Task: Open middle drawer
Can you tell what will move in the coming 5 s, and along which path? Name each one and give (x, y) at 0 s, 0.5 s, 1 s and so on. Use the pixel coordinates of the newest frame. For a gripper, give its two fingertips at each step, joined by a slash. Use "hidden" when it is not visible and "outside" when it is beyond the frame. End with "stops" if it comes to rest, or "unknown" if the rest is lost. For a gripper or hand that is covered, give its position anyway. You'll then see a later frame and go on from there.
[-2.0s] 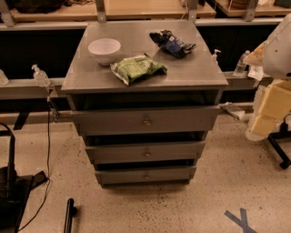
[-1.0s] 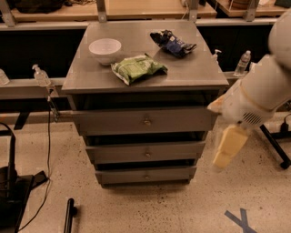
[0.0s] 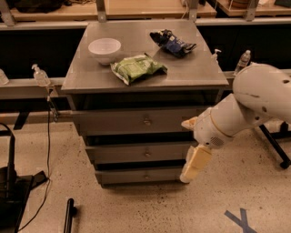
robot gripper: (182, 124)/(184, 180) (160, 124)/(158, 175) (156, 129)/(152, 177) (160, 135)/(156, 182) (164, 141)/(161, 187) (163, 139)/(160, 185) (163, 141)/(161, 185) (164, 143)/(166, 186) (166, 142)/(169, 182) (167, 138)/(172, 177) (168, 138)/(172, 170)

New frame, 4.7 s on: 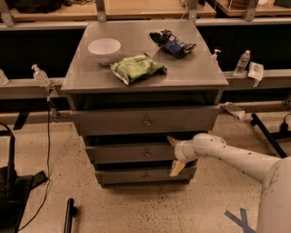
gray drawer with round knob: (145, 149) (145, 149) (145, 152) (146, 155) (146, 157) (146, 157) (146, 157) (146, 157) (146, 158) (146, 159) (146, 160)
robot gripper: (167, 137)/(172, 175) (168, 138)/(171, 168) (168, 143)/(172, 170) (167, 149)/(173, 176) (166, 153)/(176, 183) (166, 153)/(176, 183) (165, 152)/(174, 180) (165, 150)/(171, 176) (166, 152)/(172, 177) (167, 155)/(173, 180) (169, 158)/(174, 183)

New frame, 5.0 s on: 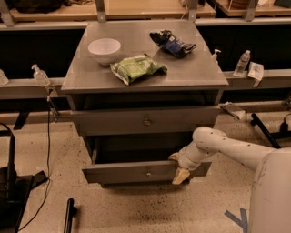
gray drawer with round knob: (146, 160) (147, 162) (147, 163) (147, 163) (147, 163) (147, 163) (147, 164) (147, 166) stops
robot gripper: (169, 158)/(174, 183) (168, 160)/(174, 183) (168, 161)/(174, 183) (169, 154)/(173, 173) (169, 152)/(170, 155) (167, 155)/(168, 158) (167, 161)/(168, 164) (168, 167)/(169, 170) (170, 170)/(171, 173) (170, 165)/(171, 169) (168, 164)/(169, 167)

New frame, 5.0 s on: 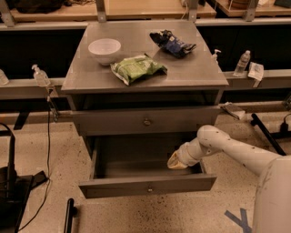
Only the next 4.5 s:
robot gripper: (168, 164)/(169, 167) (167, 166)/(169, 169) (167, 169)/(169, 172) (167, 173)/(169, 176) (167, 175)/(169, 178) (168, 173)/(170, 176) (170, 163)/(171, 166) (170, 156)/(171, 161) (169, 154)/(170, 165) (168, 152)/(169, 169)

